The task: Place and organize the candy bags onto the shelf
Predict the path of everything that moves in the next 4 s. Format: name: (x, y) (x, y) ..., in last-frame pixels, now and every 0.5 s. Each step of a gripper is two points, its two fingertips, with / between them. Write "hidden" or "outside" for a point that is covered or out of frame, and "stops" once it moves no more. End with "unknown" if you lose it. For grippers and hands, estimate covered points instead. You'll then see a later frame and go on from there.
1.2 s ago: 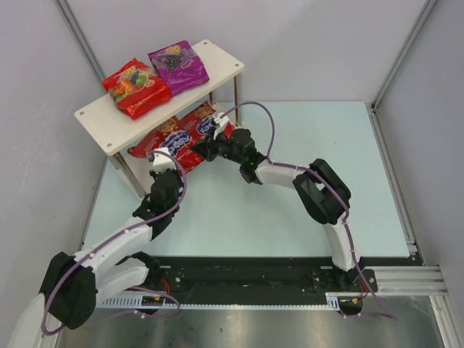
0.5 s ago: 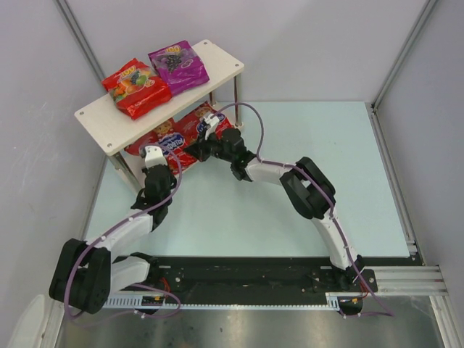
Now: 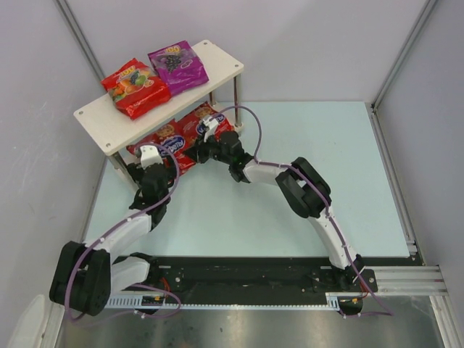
robot's left gripper: (144, 168)/(167, 161) (142, 161)/(167, 153) (158, 161)/(182, 155) (163, 147)/(186, 142) (161, 144)/(183, 136) (167, 153)/(187, 143) (169, 140)/(194, 133) (182, 164)/(207, 162) (185, 199)/(209, 197)
robot's right gripper: (184, 151)/(187, 149) (182, 152)/(193, 143) (192, 132)/(203, 123) (190, 122)/(201, 115) (191, 128)/(202, 122) (192, 128)/(203, 123) (195, 130)/(207, 124) (222, 143)/(239, 138) (287, 172)/(307, 174)

